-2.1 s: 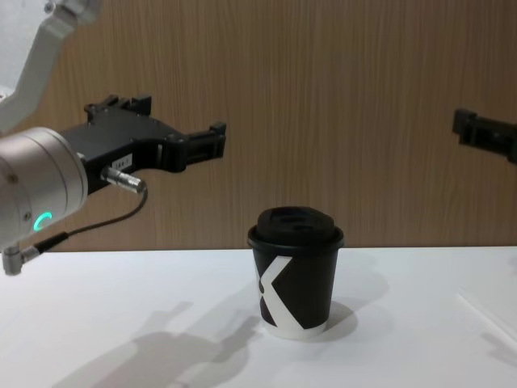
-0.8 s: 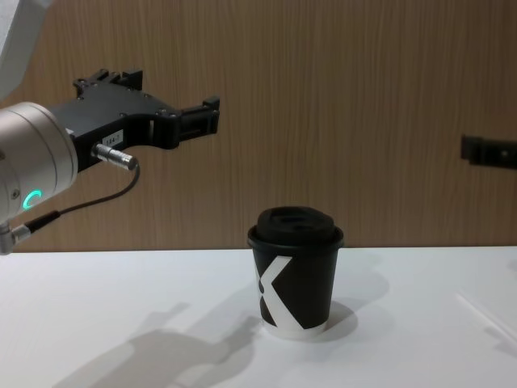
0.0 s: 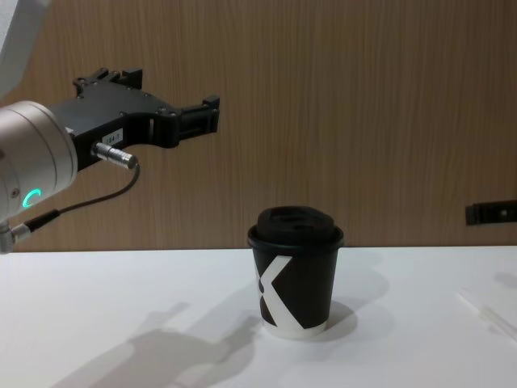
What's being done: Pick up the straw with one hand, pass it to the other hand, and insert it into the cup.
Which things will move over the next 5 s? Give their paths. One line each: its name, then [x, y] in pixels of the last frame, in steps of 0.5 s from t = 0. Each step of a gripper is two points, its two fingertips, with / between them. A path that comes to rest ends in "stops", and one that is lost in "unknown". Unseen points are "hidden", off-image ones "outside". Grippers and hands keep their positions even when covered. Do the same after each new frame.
left gripper: [137, 78]/[212, 107] [155, 141]/[226, 170] [159, 155]/[229, 184] stops
right gripper: [470, 214]/[515, 204] [465, 214]/[515, 202] [458, 205]/[515, 193] [451, 193]/[515, 182] [446, 185]/[515, 174] [442, 181]/[515, 170] [436, 188]/[506, 177] [433, 211]/[493, 199] [459, 255]/[502, 242] [487, 295]/[515, 280] [487, 309]/[515, 294]

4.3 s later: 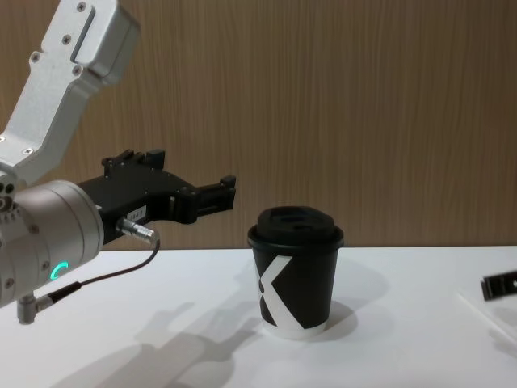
white straw: [515, 335] [515, 335] [515, 335] [515, 335] [515, 335] [513, 336] [511, 336] [509, 336] [504, 338] [510, 325] [511, 251]
right gripper: [486, 289]/[515, 275] [487, 303]/[515, 288] [488, 317]/[515, 302] [486, 326]/[515, 310] [482, 328]/[515, 312] [488, 330]/[515, 317] [498, 333]/[515, 324] [507, 336]/[515, 330] [505, 339]/[513, 333] [509, 321]/[515, 316] [511, 251]/[515, 247]

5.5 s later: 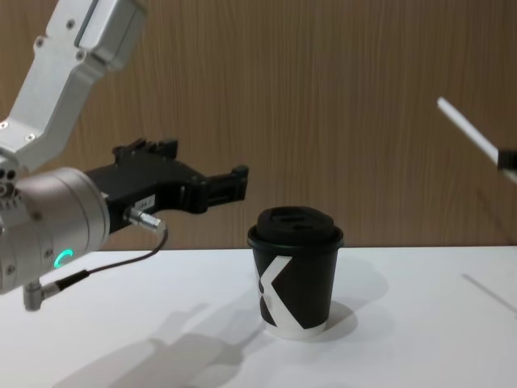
white straw: [507, 165] [499, 63] [511, 26] [488, 28] [465, 31] [449, 32] [443, 30] [435, 29] [415, 36] [395, 42] [380, 45]
left gripper: [173, 148]/[242, 177] [217, 106]/[285, 137] [240, 60]/[309, 75] [248, 41]/[310, 46] [255, 21]/[311, 17] [264, 8]/[312, 0] [275, 4]/[314, 0] [282, 0]/[312, 0] [275, 0]/[300, 0] [274, 0]/[296, 0] [286, 0]/[303, 0]
right gripper: [502, 160]/[507, 158] [494, 53]/[498, 55] [515, 19]/[515, 23] [489, 17]/[491, 22] [461, 15]/[464, 21] [441, 11]/[445, 18] [432, 6]/[437, 13] [422, 2]/[427, 10] [403, 7]/[408, 16] [382, 12]/[387, 20] [366, 13]/[371, 22]

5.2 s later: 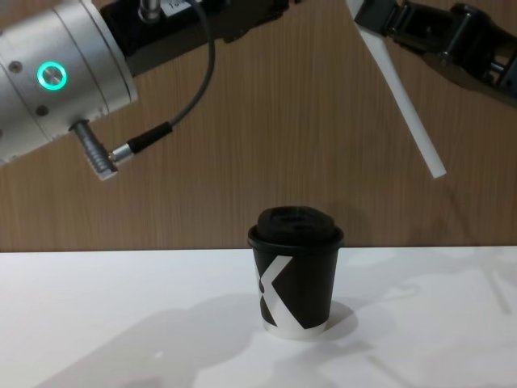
white straw: [376, 45] [372, 47] [368, 53] [369, 71] [368, 82] [364, 89] [365, 94] [355, 98] [349, 104] stops
left gripper: [294, 0]/[307, 0] [304, 15]/[317, 0] [301, 28]/[327, 0] [301, 32]/[331, 0] stops
right gripper: [360, 14]/[365, 22] [353, 14]/[357, 23] [348, 17]/[352, 25] [351, 36]/[355, 43] [350, 48]/[353, 54] [347, 54]/[350, 61] [349, 61]/[352, 68] [345, 74]/[348, 79] [339, 82]/[343, 88] [341, 83]/[344, 89] [339, 79]/[343, 85]

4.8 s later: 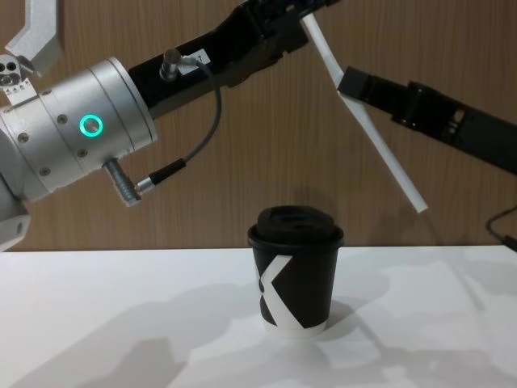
white straw: [352, 102] [345, 101] [337, 99] [331, 97] [335, 95] [336, 97] [331, 102] [326, 108] [326, 108] [316, 94] [295, 64]
left gripper: [301, 33]/[333, 0] [303, 31]/[334, 0] [305, 29]/[335, 0] [309, 26]/[334, 0] [313, 20]/[322, 8] [313, 18]/[317, 12] [313, 18]/[317, 13] [313, 18]/[316, 13] [313, 18]/[316, 13] [310, 3]/[313, 2] [293, 0]/[296, 0]
right gripper: [343, 81]/[347, 86] [334, 76]/[337, 82] [324, 72]/[327, 78] [317, 67]/[320, 74] [322, 66]/[325, 73] [321, 68]/[324, 74] [310, 60]/[337, 77] [300, 52]/[350, 80] [334, 27]/[376, 60] [349, 18]/[390, 50] [355, 14]/[396, 47]

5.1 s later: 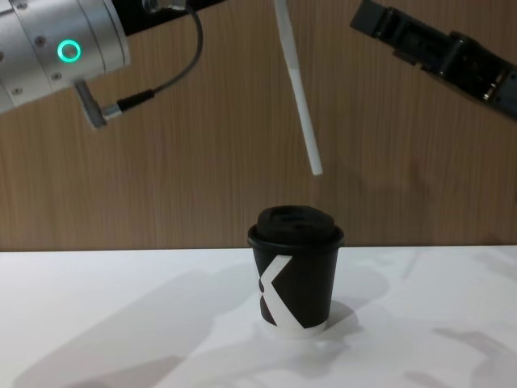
white straw: [291, 57] [272, 50] [271, 66] [278, 84] [296, 113] [309, 120] [312, 111] [309, 99] [303, 90] [297, 89] [292, 100]
left gripper: [288, 0]/[292, 0] [275, 0]/[279, 0] [273, 0]/[276, 0] [288, 0]/[291, 0] [311, 30]/[314, 32] [326, 44]/[329, 47] [328, 32]/[331, 35] [324, 19]/[327, 22] [318, 8]/[321, 11] [311, 8]/[314, 10] [305, 21]/[309, 23]

